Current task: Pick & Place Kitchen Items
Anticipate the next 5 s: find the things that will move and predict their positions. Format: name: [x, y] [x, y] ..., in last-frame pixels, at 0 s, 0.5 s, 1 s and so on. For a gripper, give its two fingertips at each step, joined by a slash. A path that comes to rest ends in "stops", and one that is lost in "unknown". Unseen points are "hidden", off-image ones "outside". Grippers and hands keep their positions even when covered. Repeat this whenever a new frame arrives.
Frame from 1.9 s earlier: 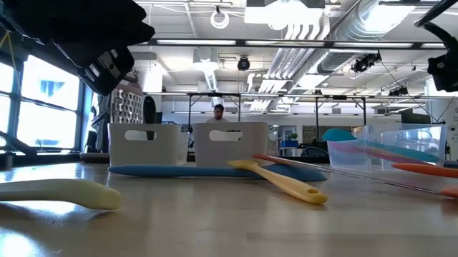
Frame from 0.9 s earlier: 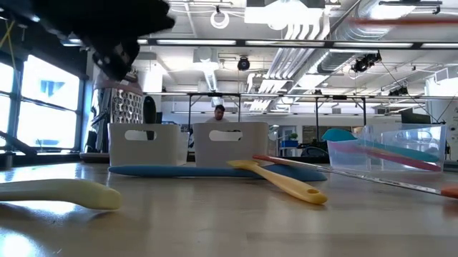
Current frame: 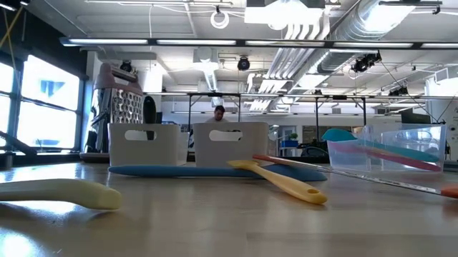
red silicone spatula: hidden hidden hidden hidden [258, 10] [215, 47] [207, 42] [204, 36] stops
robot's left gripper: outside outside outside outside outside outside [212, 28]/[211, 29] [231, 23]/[230, 24] [240, 12]/[240, 13] [243, 10]/[242, 10] [247, 6]/[247, 7]

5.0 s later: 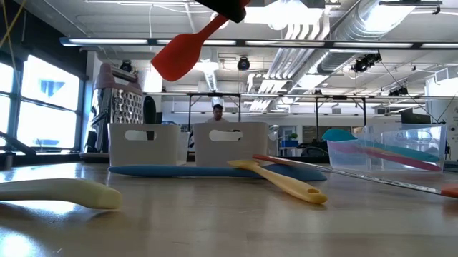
red silicone spatula: [205, 34] [202, 34] [202, 36] [233, 62] [260, 62] [287, 61] [294, 59] [292, 56] [301, 52] [309, 42] [323, 52]
robot's left gripper: [247, 6]/[247, 7] [247, 6]/[247, 7] outside outside outside outside [243, 21]/[245, 4] [241, 23]/[242, 7] [236, 32]/[235, 20] [237, 65]/[235, 61] [230, 69]/[226, 66]
robot's right gripper: outside outside outside [286, 20]/[286, 21] [312, 26]/[312, 26] [328, 28]/[329, 28] [334, 28]/[335, 28] [332, 26]/[332, 25] [336, 23]/[336, 22] [343, 18]/[344, 18] [348, 21]/[349, 21]

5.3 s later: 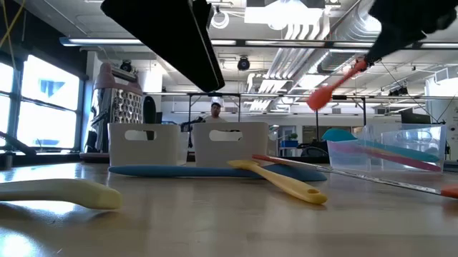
red silicone spatula: [339, 83] [357, 100] [371, 111] [360, 102] [343, 90] [355, 104] [367, 117] [376, 128] [381, 138] stops
robot's left gripper: [222, 74]/[216, 73] [222, 74]/[216, 73] [225, 72]/[220, 71] [226, 71]/[222, 70] [230, 69]/[227, 67] [225, 73]/[220, 68] [227, 71]/[224, 67] stops
robot's right gripper: [366, 58]/[368, 57] [384, 82]/[385, 81] [392, 90]/[394, 89] [385, 78]/[386, 77] [370, 70]/[371, 69] [377, 102]/[379, 101] [384, 110]/[385, 110] [391, 117]/[394, 116] [393, 121]/[402, 117] [392, 115]/[404, 108] [392, 106]/[402, 101]

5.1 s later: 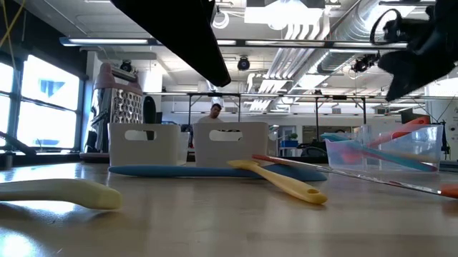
knife with pale yellow handle: [36, 191] [36, 191] [36, 191] [36, 191] [36, 191] [36, 191] [36, 191] [38, 191] [44, 188] [52, 183] [127, 44]
robot's left gripper: [228, 70]/[225, 66] [228, 70]/[225, 66] [215, 77]/[209, 64] [204, 77]/[195, 57] [144, 83]/[94, 41] [102, 88]/[13, 53] [93, 156]/[25, 159] [91, 184]/[16, 196] [91, 230]/[73, 238] [126, 184]/[112, 189] [192, 29]/[185, 26]
robot's right gripper: [387, 98]/[395, 94] [353, 37]/[353, 37] outside outside outside outside outside outside outside outside outside

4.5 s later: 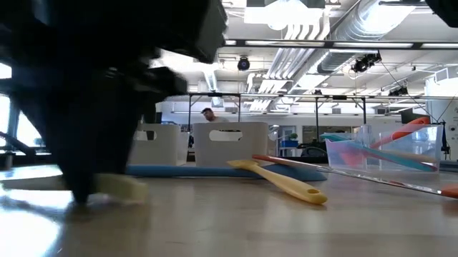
knife with pale yellow handle: [52, 183] [127, 44] [143, 9] [151, 7] hidden hidden hidden hidden hidden hidden hidden
robot's left gripper: [126, 184]/[112, 189] [192, 29]/[185, 26] outside outside outside stops

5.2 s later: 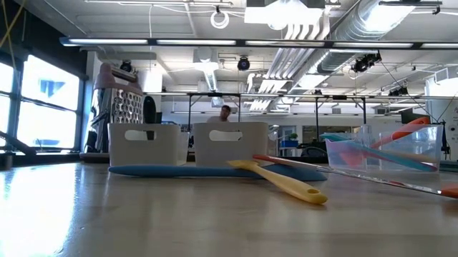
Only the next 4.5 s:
knife with pale yellow handle: hidden [384, 25] [362, 7] hidden [223, 4] [205, 4] [241, 34] [238, 73] [238, 86] [238, 99]
robot's left gripper: outside outside outside outside outside outside outside [144, 15]/[130, 24] [137, 14]/[121, 22] [128, 12]/[111, 18]
robot's right gripper: outside outside outside outside outside outside [243, 21]/[243, 22] [237, 73]/[237, 74] [235, 86]/[235, 87] [233, 95]/[234, 95]

